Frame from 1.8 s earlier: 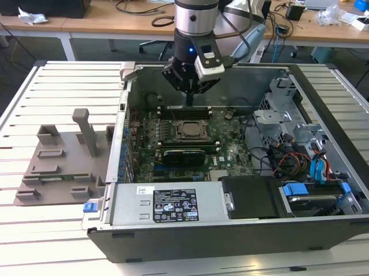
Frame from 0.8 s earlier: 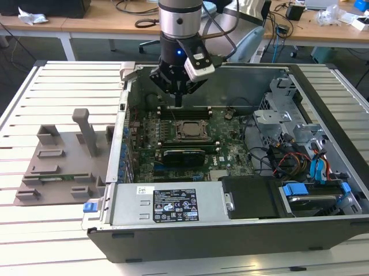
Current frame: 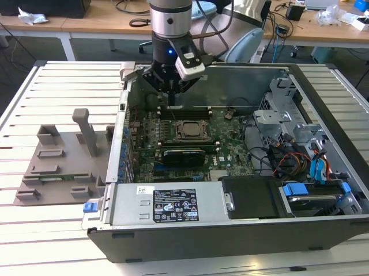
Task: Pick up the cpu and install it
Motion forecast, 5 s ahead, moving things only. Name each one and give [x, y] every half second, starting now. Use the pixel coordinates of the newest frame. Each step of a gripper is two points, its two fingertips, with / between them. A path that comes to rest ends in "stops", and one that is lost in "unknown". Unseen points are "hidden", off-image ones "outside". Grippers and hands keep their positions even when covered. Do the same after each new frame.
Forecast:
metal CPU socket lever: [172, 112] [172, 112] [172, 112] [172, 112] [172, 112] [173, 112] [174, 111] [176, 111] [177, 111] [185, 114] [188, 115]
gripper: [171, 105]/[171, 105] [166, 104]/[166, 104] [164, 104]/[164, 104] [164, 105]/[164, 104] [165, 105]/[165, 105] [168, 105]/[167, 105] [171, 105]/[171, 105] [173, 105]/[173, 105] [174, 105]/[174, 105] [177, 105]/[177, 105] [180, 105]/[180, 105]

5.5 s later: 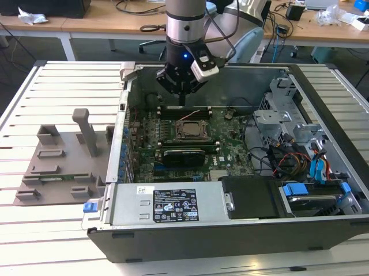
gripper: [182, 105]/[182, 105] [183, 105]/[183, 105] [183, 105]/[183, 105] [184, 107]/[183, 107] [183, 107]/[183, 107] [183, 106]/[183, 106] [183, 109]/[183, 109] [183, 112]/[183, 112] [183, 115]/[182, 115] [183, 117]/[183, 117] [184, 118]/[184, 118]

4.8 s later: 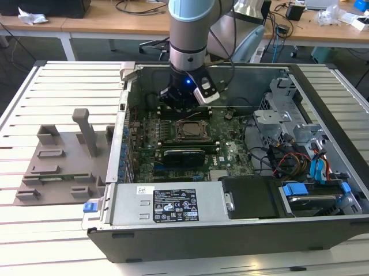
gripper: [183, 118]/[183, 118] [187, 119]/[187, 119] [189, 120]/[189, 120] [191, 120]/[191, 120] [191, 120]/[191, 120] [192, 120]/[191, 120] [192, 119]/[191, 119] [194, 120]/[194, 120] stops

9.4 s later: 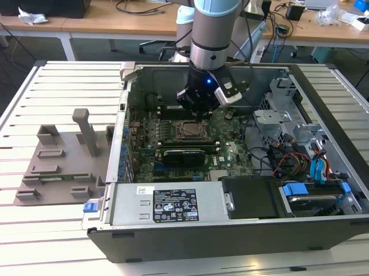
gripper: [198, 121]/[198, 121] [199, 118]/[199, 118] [199, 114]/[199, 114] [200, 110]/[200, 110] [201, 105]/[200, 105] [201, 103]/[201, 103] [201, 102]/[201, 102] [201, 102]/[201, 102] [201, 103]/[201, 103] [202, 105]/[201, 105] [202, 107]/[201, 107]

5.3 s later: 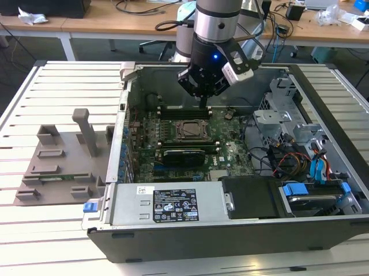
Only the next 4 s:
gripper: [202, 108]/[202, 108] [202, 109]/[202, 109] [202, 111]/[202, 111] [202, 112]/[202, 112] [202, 113]/[202, 113] [202, 113]/[202, 114] [202, 115]/[202, 115] [202, 115]/[201, 115] [200, 112]/[200, 112]

